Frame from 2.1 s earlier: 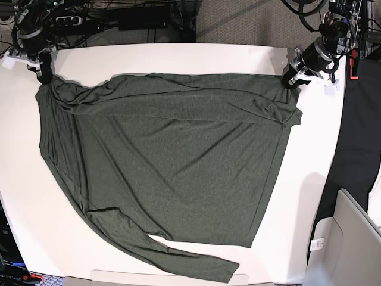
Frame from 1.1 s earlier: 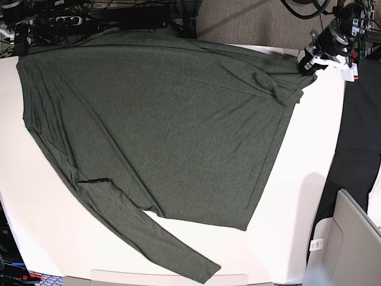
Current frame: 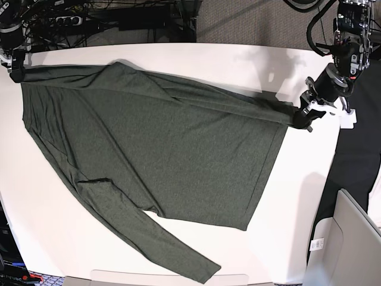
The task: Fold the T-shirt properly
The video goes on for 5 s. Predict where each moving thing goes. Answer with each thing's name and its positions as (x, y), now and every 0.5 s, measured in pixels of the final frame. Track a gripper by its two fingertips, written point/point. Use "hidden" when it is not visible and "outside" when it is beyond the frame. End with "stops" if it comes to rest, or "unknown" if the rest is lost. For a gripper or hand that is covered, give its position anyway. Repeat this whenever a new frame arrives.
robot's left gripper: (297, 123)/(297, 124) (295, 136)/(295, 137) (292, 141)/(292, 141) (291, 140)/(290, 141) (289, 135)/(286, 138) (285, 124)/(282, 127) (282, 121)/(278, 125) (277, 105)/(272, 108) (274, 95)/(271, 99) (271, 92)/(269, 97) (272, 102)/(270, 108)
robot's right gripper: (22, 81)/(22, 80) (25, 86)/(25, 86) (25, 90)/(25, 89) (24, 90)/(24, 90) (27, 89)/(27, 89) (25, 87)/(25, 87) (20, 91)/(19, 86) (34, 83)/(31, 78) (37, 84)/(35, 79) stops

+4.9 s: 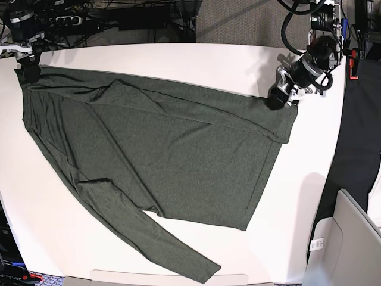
dark green long-sleeved T-shirt: (149, 155) (149, 155) (150, 155) (153, 151) (156, 147) (159, 141) (160, 132) (161, 129) stops
robot's left gripper: (271, 99)/(269, 105) (269, 106)/(268, 109) (272, 106)/(272, 107) (275, 95)/(275, 96) (285, 92)/(285, 92) (287, 80)/(287, 81) (292, 69)/(292, 70) (292, 63)/(292, 64) (293, 58)/(291, 61) (292, 60)/(291, 62) (305, 77)/(303, 79)
robot's right gripper: (38, 81)/(36, 76) (38, 81)/(36, 77) (51, 70)/(49, 65) (57, 65)/(57, 59) (52, 72)/(51, 67) (51, 65)/(51, 64) (39, 66)/(39, 66) (40, 69)/(40, 68) (38, 66)/(38, 65) (39, 62)/(38, 57) (28, 55)/(27, 49)

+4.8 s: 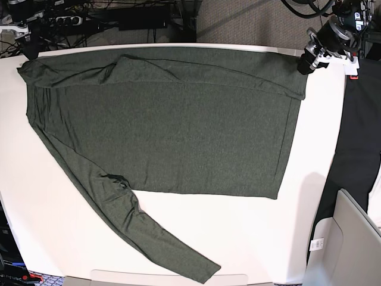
robot's left gripper: (302, 69)/(301, 72) (305, 113)/(304, 115) (294, 138)/(289, 144) (293, 160)/(289, 167) (285, 174)/(278, 180) (286, 177)/(278, 184) (286, 173)/(278, 179) (283, 174)/(274, 178) (273, 172)/(268, 174) (274, 183)/(273, 183) (277, 168)/(276, 168)
robot's right gripper: (37, 57)/(36, 51) (20, 69)/(17, 64) (11, 98)/(6, 93) (32, 135)/(26, 130) (47, 160)/(40, 156) (56, 171)/(49, 166) (56, 170)/(50, 166) (56, 170)/(50, 166) (56, 170)/(50, 166) (56, 171)/(50, 166) (57, 178)/(51, 173)

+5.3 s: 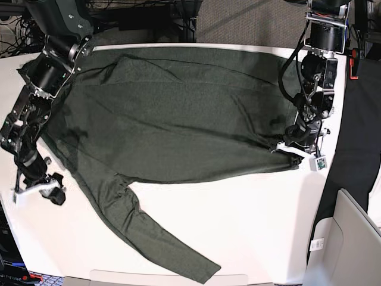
robot's right gripper: (66, 197)/(58, 193) (81, 200)/(71, 198) (83, 194)/(73, 192) (76, 183)/(66, 180) (81, 175)/(72, 172) (77, 171)/(75, 171) (75, 181)/(74, 181) (71, 178)/(70, 178) (79, 183)/(68, 182) (79, 173)/(69, 172) (82, 171)/(73, 170)

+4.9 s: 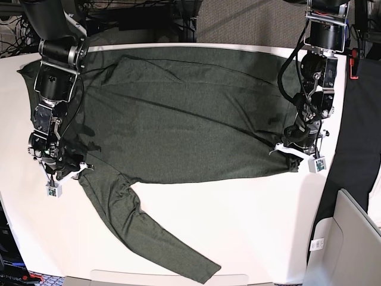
robot's left gripper: (291, 165)/(290, 165) (291, 166)/(290, 166) (290, 164)/(289, 165) (299, 160)/(299, 160) (303, 151)/(302, 152) stops
robot's right gripper: (82, 171)/(73, 170) (84, 170)/(82, 169) (76, 169)/(75, 169) (56, 155)/(55, 154) (50, 145)/(49, 144) (69, 167)/(61, 167) (73, 166)/(65, 165) (82, 158)/(63, 157) (83, 156)/(68, 155) (77, 156)/(77, 156) (73, 151)/(73, 150)

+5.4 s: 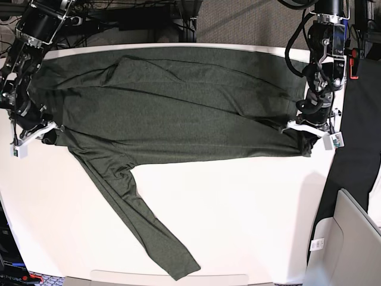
dark green long-sleeved T-shirt: (161, 117) (160, 115) (157, 114) (157, 114) (157, 114) (157, 114) (157, 114) (158, 114) (157, 112) (153, 108) (151, 105)
robot's left gripper: (303, 149)/(302, 150) (303, 135)/(302, 135) (296, 121)/(295, 121) (296, 124)/(295, 124) stops
robot's right gripper: (57, 138)/(57, 138) (56, 138)/(56, 137) (61, 146)/(60, 146) (68, 155)/(68, 155) (79, 152)/(61, 152) (88, 156)/(71, 154) (94, 154)/(86, 153) (99, 151)/(99, 150) (81, 143)/(81, 143) (59, 132)/(59, 132) (43, 132)/(42, 131)

